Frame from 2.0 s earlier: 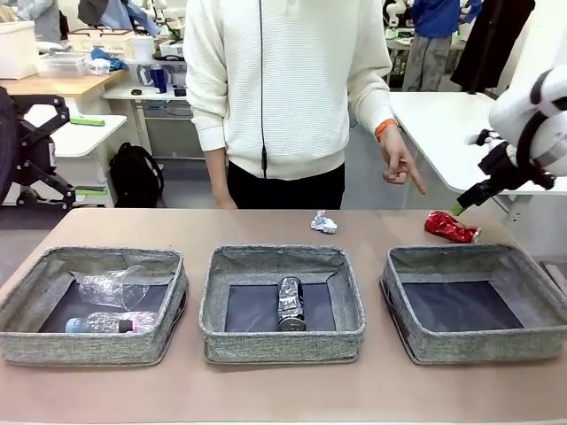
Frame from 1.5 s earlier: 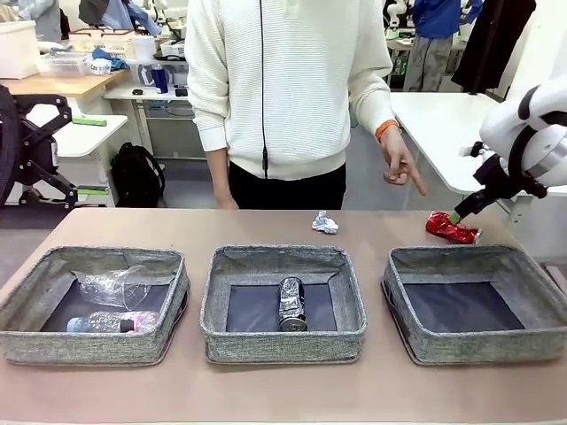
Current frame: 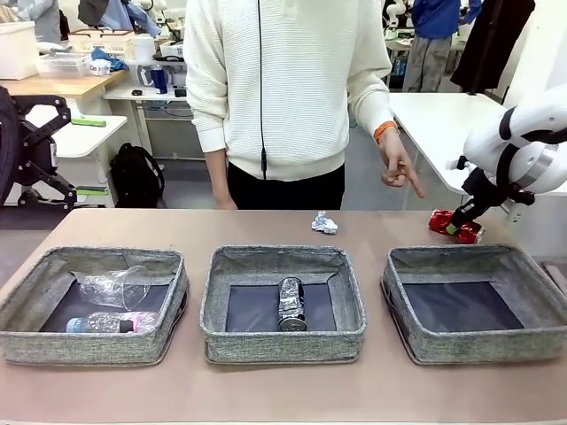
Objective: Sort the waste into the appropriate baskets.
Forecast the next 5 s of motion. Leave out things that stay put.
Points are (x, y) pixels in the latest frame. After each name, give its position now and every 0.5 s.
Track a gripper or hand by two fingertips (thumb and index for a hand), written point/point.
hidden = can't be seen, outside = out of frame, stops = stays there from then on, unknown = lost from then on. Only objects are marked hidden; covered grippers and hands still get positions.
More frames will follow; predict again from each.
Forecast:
crushed red can: (456, 227) (460, 225) (464, 223) (480, 205) (505, 177) (521, 161) (507, 133) (445, 68) (385, 44) (343, 56) (300, 68)
hand on the left: (237, 216)/(229, 231) (235, 216)/(227, 231) (232, 217)/(224, 232) (225, 217)/(217, 232) (216, 216)/(208, 231) (207, 217)/(199, 232) (205, 217)/(197, 232) (209, 217)/(201, 233) (218, 217)/(210, 232) (227, 217)/(219, 232) (236, 216)/(228, 231)
hand on the right: (389, 178)/(423, 197) (386, 177)/(420, 195) (383, 176)/(418, 194) (369, 182)/(397, 196) (348, 193)/(363, 201) (330, 207)/(337, 213) (325, 214)/(332, 223) (327, 217)/(334, 227) (330, 219)/(337, 230) (333, 219)/(339, 231) (337, 219)/(342, 233)
robot's right gripper: (457, 228)/(448, 232) (453, 233)/(452, 233) (454, 233)/(453, 234) (461, 225)/(460, 225) (495, 173)/(493, 173) (493, 175)/(492, 175) (483, 167)/(481, 167) (429, 86)/(425, 85) (307, 92)/(303, 92) (287, 104)/(283, 104) (279, 104)/(275, 104)

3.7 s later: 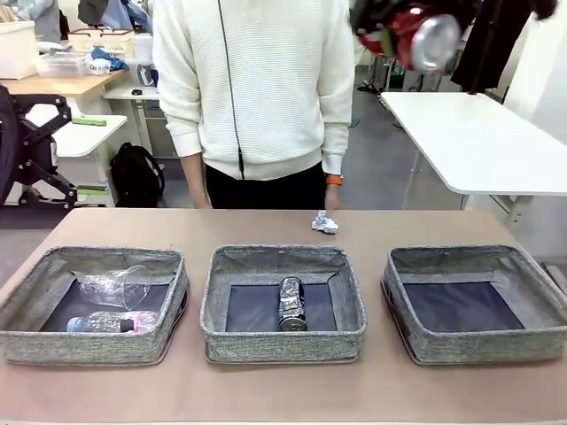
crushed red can: (411, 37) (368, 49) (326, 61) (291, 71) (290, 70) (290, 70) (291, 70) (291, 70) (291, 70) (286, 130) (280, 205)
hand on the left: (213, 218)/(205, 233) (222, 217)/(214, 232) (231, 217)/(223, 232) (239, 216)/(231, 231) (241, 216)/(233, 231) (242, 216)/(234, 231) (242, 215)/(234, 230) (240, 214)/(232, 229) (239, 213)/(231, 228) (236, 214)/(228, 229) (234, 214)/(226, 229)
hand on the right: (328, 219)/(335, 229) (331, 219)/(338, 231) (335, 219)/(341, 232) (338, 219)/(343, 233) (338, 218)/(344, 232) (328, 208)/(335, 214) (302, 174)/(300, 174) (285, 180)/(291, 204) (284, 182)/(293, 213) stops
robot's right gripper: (382, 74)/(378, 73) (283, 104)/(279, 104) (280, 104)/(276, 105) (280, 103)/(276, 103) (280, 103)/(276, 103) (280, 103)/(276, 103) (280, 103)/(276, 103) (280, 103)/(276, 103) (280, 103)/(276, 103) (282, 174)/(279, 174) (279, 276)/(276, 276)

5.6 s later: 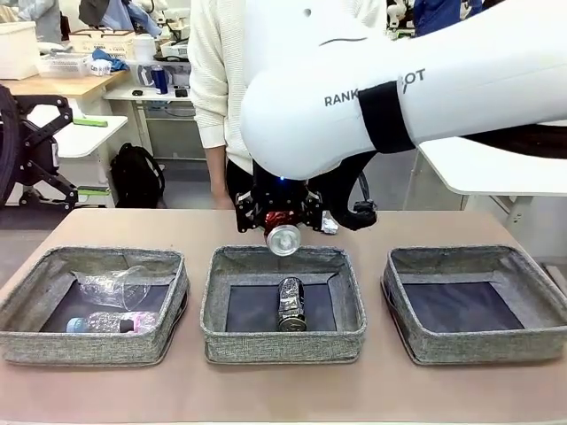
crushed red can: (282, 231) (276, 251) (237, 309) (258, 306) (252, 309) stops
black drink can: (291, 305) (298, 303) (329, 296) (321, 299) stops
hand on the left: (234, 214)/(226, 229) (234, 214)/(226, 229) (234, 215)/(226, 230) (226, 216)/(218, 231) (214, 217)/(206, 232) (210, 219)/(202, 234) (213, 219)/(205, 234) (229, 217)/(221, 232) stops
hand on the right: (287, 183)/(295, 220) (286, 186)/(294, 223) (286, 188)/(294, 225) (299, 199)/(307, 226) (322, 218)/(330, 229) (317, 220)/(324, 232) (319, 219)/(326, 231) (326, 219)/(333, 233) (329, 217)/(336, 231) (331, 205)/(338, 210) (315, 156)/(313, 166)
robot's right gripper: (279, 241)/(273, 241) (292, 243)/(267, 244) (305, 238)/(256, 239) (301, 235)/(249, 233) (331, 200)/(297, 164) (410, 232)/(402, 180) (422, 237)/(411, 186) stops

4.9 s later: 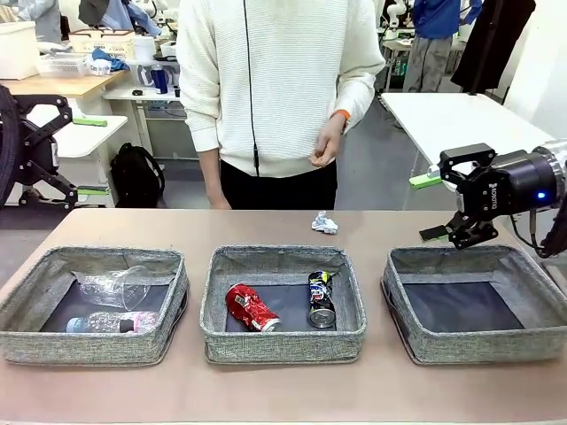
hand on the right: (316, 156)/(312, 162) (307, 156)/(318, 183) (307, 158)/(322, 185) (307, 158)/(322, 185) (307, 157)/(322, 185) (307, 157)/(321, 185) (306, 158)/(320, 186) (306, 158)/(319, 187) stops
robot's right gripper: (420, 237)/(410, 186) (420, 237)/(410, 186) (420, 237)/(410, 186) (393, 218)/(360, 187) (387, 208)/(349, 183) (360, 205)/(328, 197) (340, 212)/(311, 208) (342, 214)/(314, 216) (331, 217)/(305, 216) (325, 224)/(304, 224) (324, 227)/(313, 227)

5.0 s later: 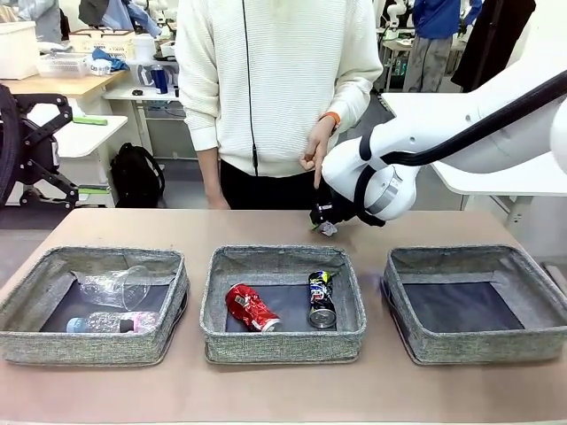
crumpled white paper: (325, 226) (324, 224) (324, 221) (336, 217) (349, 232) (338, 205) (343, 106) (280, 54) stops
hand on the left: (230, 214)/(222, 229) (229, 214)/(221, 229) (228, 214)/(220, 230) (224, 215)/(216, 231) (212, 217)/(204, 232) (209, 219)/(201, 234) (216, 218)/(208, 233) (230, 217)/(222, 232) (239, 217)/(231, 232) stops
hand on the right: (307, 160)/(316, 189) (306, 160)/(315, 189) (305, 164)/(312, 187) (307, 185)/(306, 189) (318, 217)/(326, 227) (319, 219)/(326, 230) (320, 219)/(327, 231) (329, 219)/(336, 232) (338, 219)/(344, 233) stops
robot's right gripper: (324, 227)/(313, 227) (318, 226)/(314, 226) (320, 222)/(319, 222) (335, 215)/(333, 214) (348, 236)/(345, 235) (332, 220)/(328, 220) (343, 116)/(338, 117) (272, 65)/(267, 65) stops

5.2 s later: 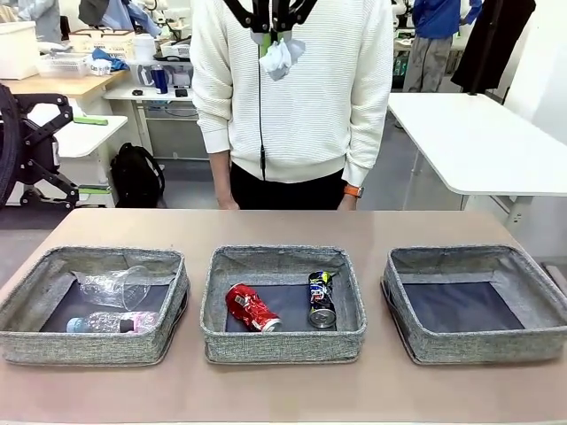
crumpled white paper: (279, 56) (279, 56) (279, 56) (279, 56) (332, 90) (403, 158) (434, 194) (452, 213) (474, 237) (487, 243) (494, 247)
hand on the left: (241, 216)/(233, 231) (240, 216)/(232, 231) (240, 216)/(232, 231) (240, 215)/(232, 230) (240, 215)/(232, 230) (237, 215)/(229, 230) (232, 210)/(226, 222) outside outside outside outside
hand on the right: (337, 218)/(342, 232) (350, 196)/(363, 210) (366, 182)/(389, 199) (381, 185)/(414, 208) (388, 187)/(425, 212) (389, 188)/(426, 212) (391, 188)/(427, 211) (392, 188)/(428, 211) stops
robot's right gripper: (275, 67)/(269, 68) (275, 67)/(269, 68) (275, 67)/(269, 68) (275, 67)/(269, 68) (356, 109)/(351, 109) (426, 201)/(422, 199) (412, 184)/(408, 183) (473, 236)/(470, 234) (486, 249)/(453, 224) (491, 248)/(452, 218) (516, 257)/(465, 238)

